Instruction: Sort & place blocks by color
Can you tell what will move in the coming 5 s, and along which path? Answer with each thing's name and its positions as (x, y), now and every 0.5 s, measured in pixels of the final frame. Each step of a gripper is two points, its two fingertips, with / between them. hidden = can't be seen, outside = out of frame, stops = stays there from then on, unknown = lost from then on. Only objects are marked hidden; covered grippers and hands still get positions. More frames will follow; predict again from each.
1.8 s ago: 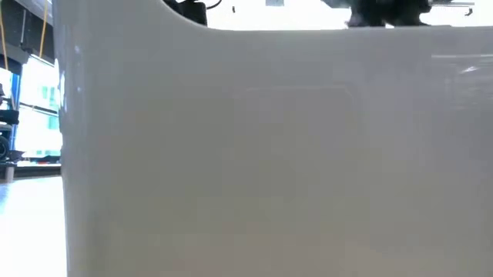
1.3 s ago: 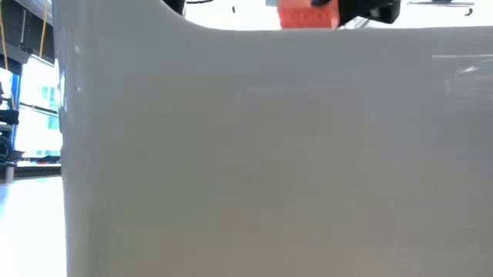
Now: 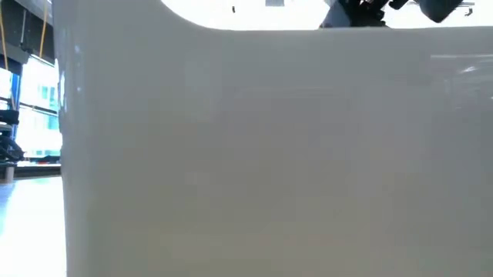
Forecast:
white plastic bin: (281, 148) (281, 148) (281, 148) (281, 148) (286, 149) (308, 153) (327, 157) stops
right gripper: (310, 54)/(343, 60) (311, 55)/(343, 60) (312, 56)/(343, 60) (315, 57)/(346, 62) (318, 62)/(347, 67) (312, 75)/(338, 82) (297, 64)/(313, 78) (277, 48)/(288, 55) (276, 48)/(287, 54) (277, 49)/(288, 55) (270, 40)/(286, 47)

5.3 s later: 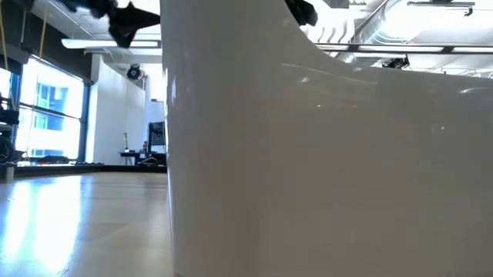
left gripper: (162, 18)/(143, 0) (149, 45)/(135, 23) (139, 73)/(129, 48) (137, 99)/(132, 80) (138, 101)/(137, 88) stops
right gripper: (266, 35)/(285, 42) (283, 42)/(300, 48) (304, 43)/(317, 48) (342, 27)/(348, 35) (380, 51)/(385, 64) (384, 69)/(388, 75) (385, 85)/(388, 91) (387, 104)/(390, 110) (386, 111)/(389, 117) stops

